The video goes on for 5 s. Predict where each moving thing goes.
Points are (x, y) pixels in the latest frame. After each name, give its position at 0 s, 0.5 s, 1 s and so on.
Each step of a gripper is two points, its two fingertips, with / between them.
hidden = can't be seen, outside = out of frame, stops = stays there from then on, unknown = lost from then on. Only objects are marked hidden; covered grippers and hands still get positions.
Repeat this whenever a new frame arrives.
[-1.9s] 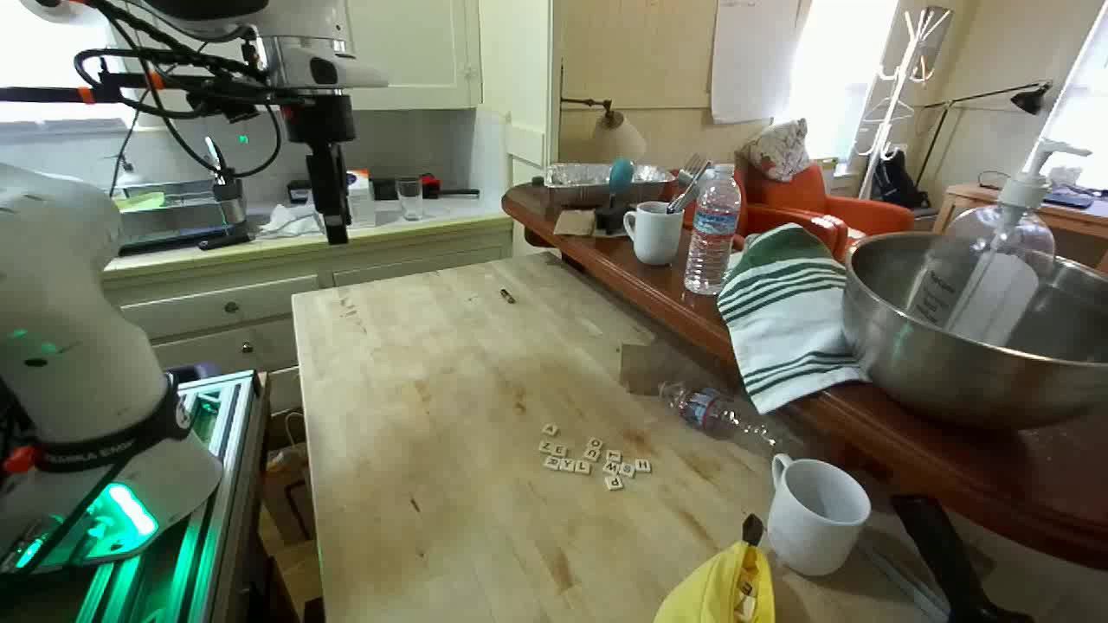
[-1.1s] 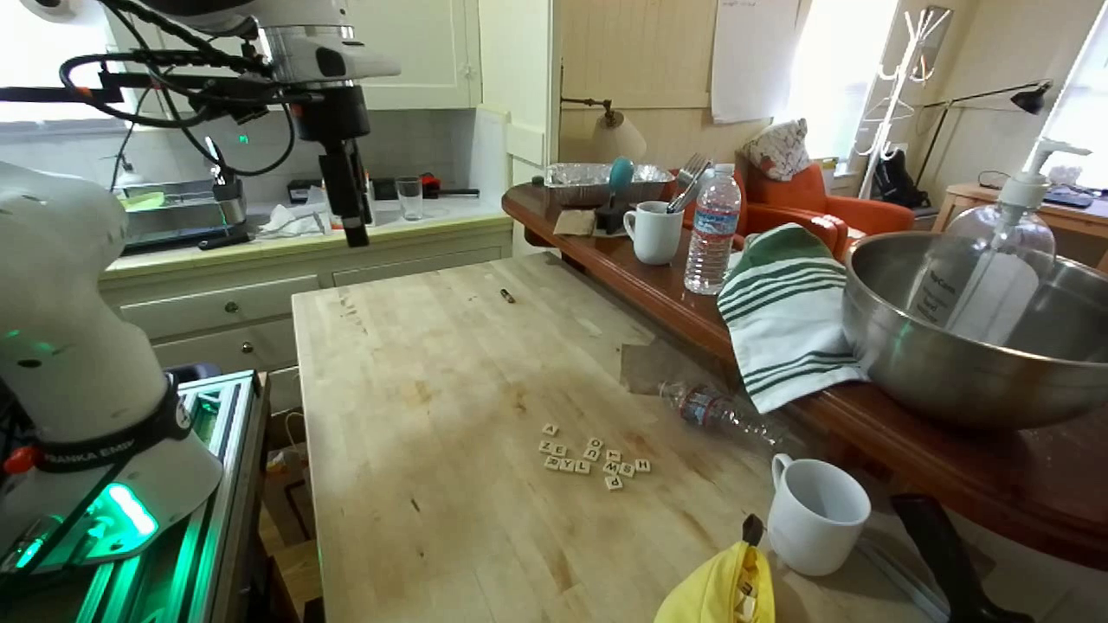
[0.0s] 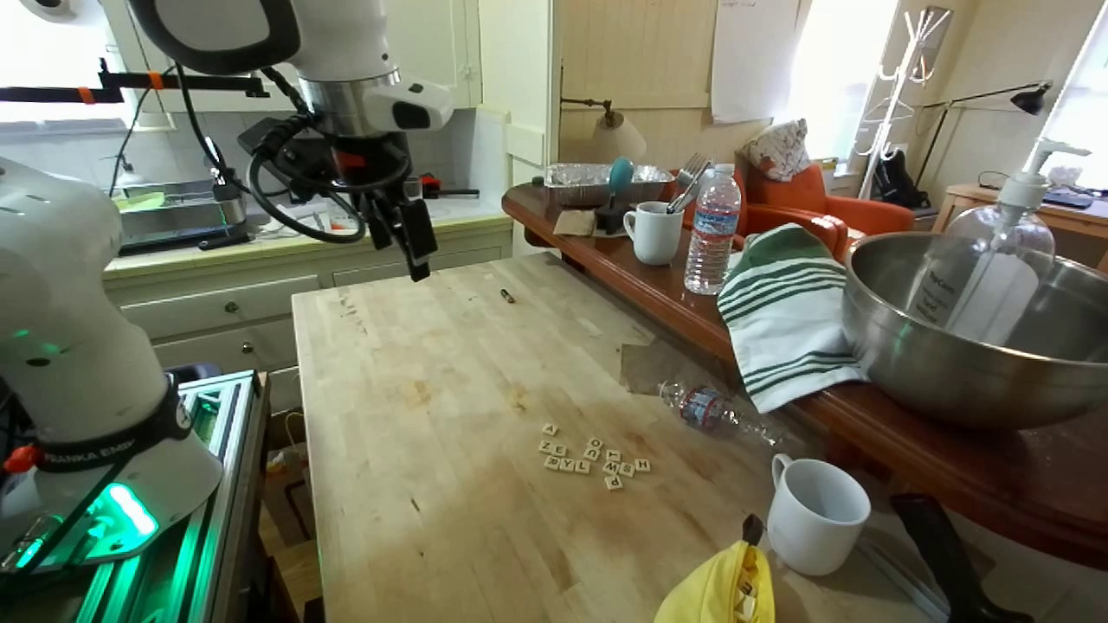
cream letter tile: (545, 447) (545, 447) (545, 447) (545, 447) (545, 447) (545, 447) (545, 447) (545, 447) (544, 447) (532, 442) (527, 428)
gripper: (421, 279)/(386, 251) (448, 291)/(414, 263) (491, 342)/(457, 313) (508, 391)/(484, 366) (518, 411)/(512, 405) (534, 419)/(534, 419) (539, 438)/(539, 438) (547, 445)/(546, 444) (546, 445)/(546, 445) (531, 441)/(531, 440) (525, 425)/(525, 425)

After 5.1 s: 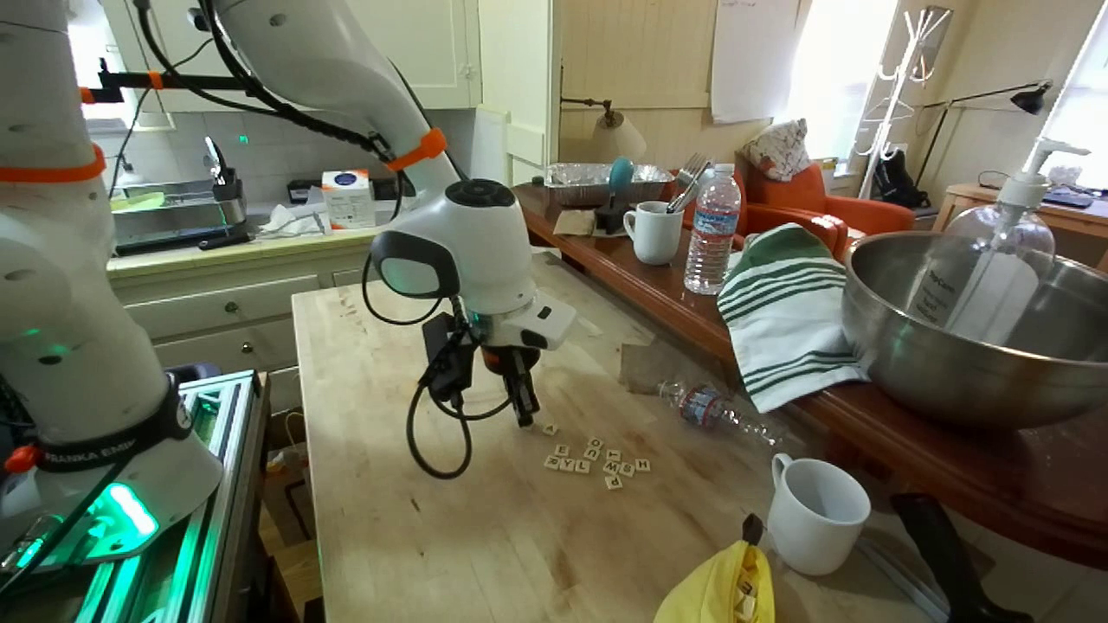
cream letter tile: (526, 426) (527, 411) (530, 403) stops
gripper: (525, 423)/(525, 422) (526, 410)/(526, 410) (531, 401)/(531, 401) (535, 399)/(535, 398) (550, 391)/(549, 391) (550, 409)/(550, 409) (556, 425)/(556, 425) (563, 442)/(563, 442) (568, 448)/(567, 447) (572, 450)/(572, 450) (575, 439)/(575, 439)

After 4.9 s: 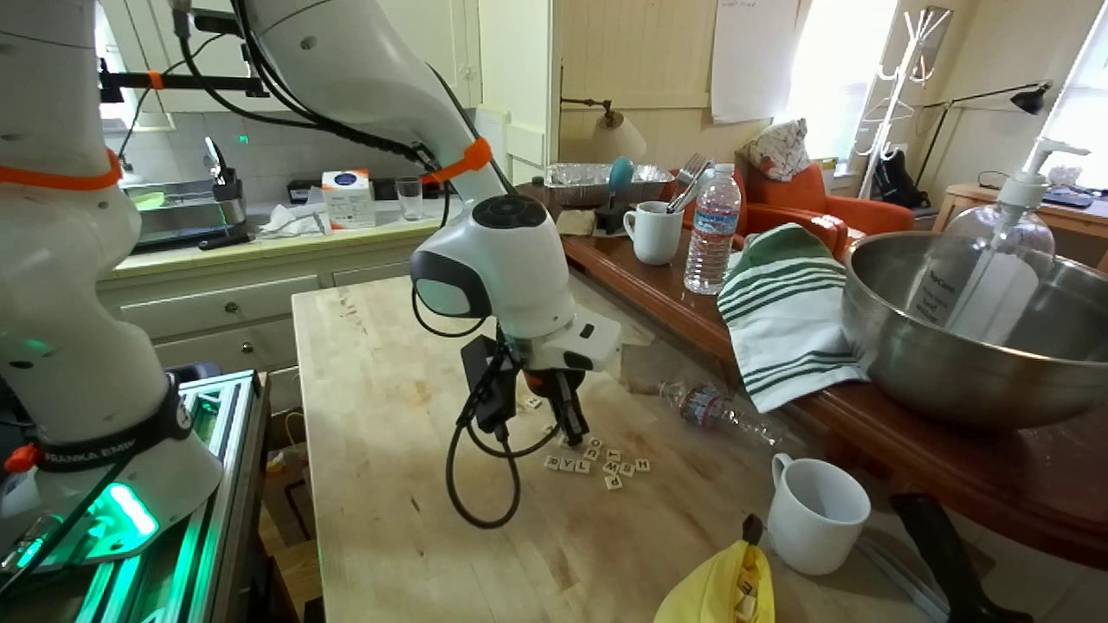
cream letter tile: (568, 441) (573, 429) (568, 422) (553, 414) (543, 408) (537, 405) (535, 403) (535, 403) (535, 403) (535, 403) hidden
gripper: (574, 442)/(574, 441) (579, 426)/(579, 426) (574, 422)/(574, 421) (560, 413)/(560, 413) (550, 409)/(550, 408) (544, 406)/(544, 406) (543, 406)/(543, 405) (550, 399)/(550, 398) (557, 408)/(557, 408) (554, 419)/(554, 418) (551, 430)/(551, 429)

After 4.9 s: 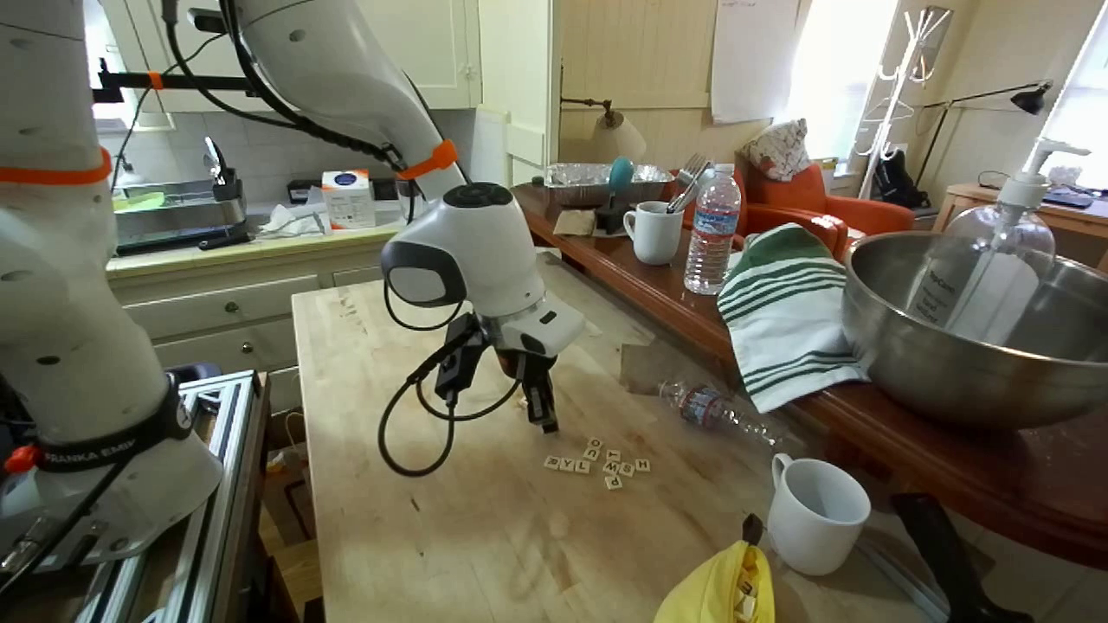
gripper: (551, 429)/(551, 428) (551, 431)/(551, 430) (550, 425)/(550, 424) (549, 420)/(549, 420) (548, 416)/(548, 416) (547, 414)/(547, 413) (547, 413)/(547, 412) (546, 413)/(547, 412) (549, 413)/(549, 412) (550, 401)/(551, 401) (558, 405)/(558, 405)

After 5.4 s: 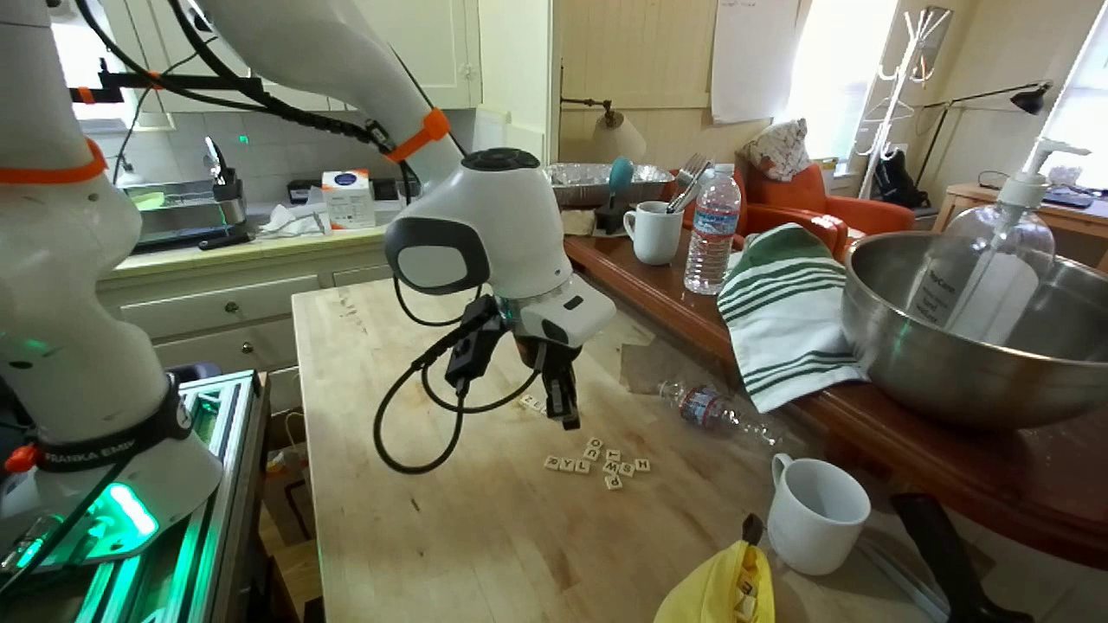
cream letter tile: (582, 466) (582, 466) (582, 466) (582, 466) (582, 457) (572, 444) (566, 433) (561, 422) (559, 417) stops
gripper: (572, 427)/(572, 426) (582, 456)/(582, 455) (591, 458)/(591, 457) (592, 464)/(592, 464) (590, 455)/(590, 454) (582, 441)/(582, 440) (575, 430)/(575, 429) (570, 419)/(570, 419) stops

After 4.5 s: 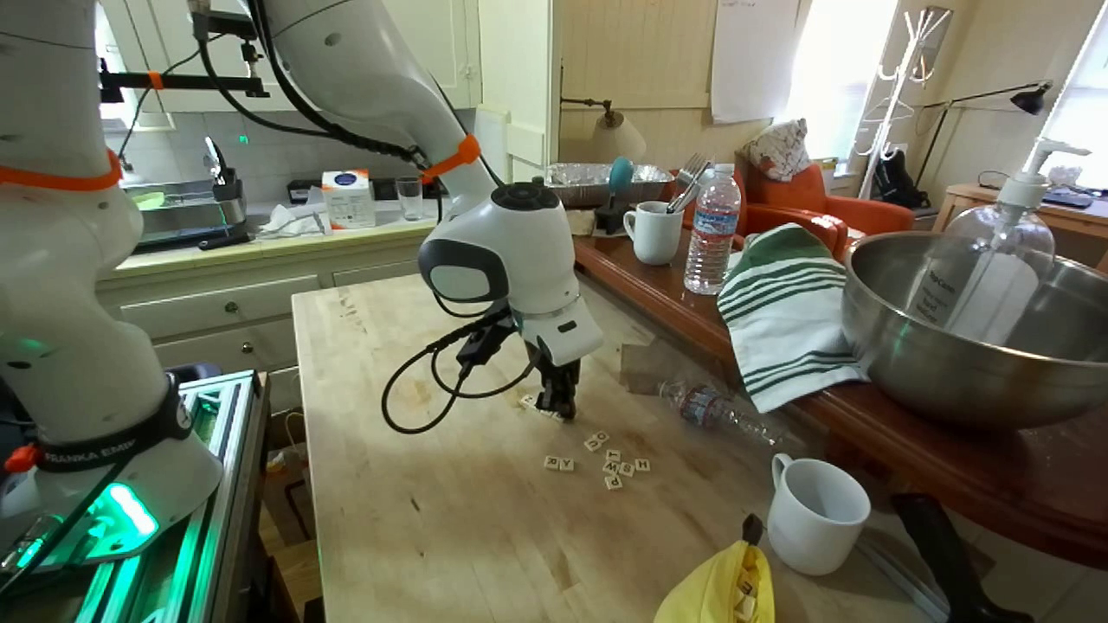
gripper: (568, 415)/(568, 415) (566, 415)/(566, 414) (561, 413)/(561, 413) (561, 413)/(561, 412) (563, 408)/(563, 408) (567, 394)/(567, 394) (579, 400)/(579, 400) (598, 414)/(598, 414) (606, 425)/(606, 425) (603, 434)/(603, 434) (598, 430)/(598, 430)

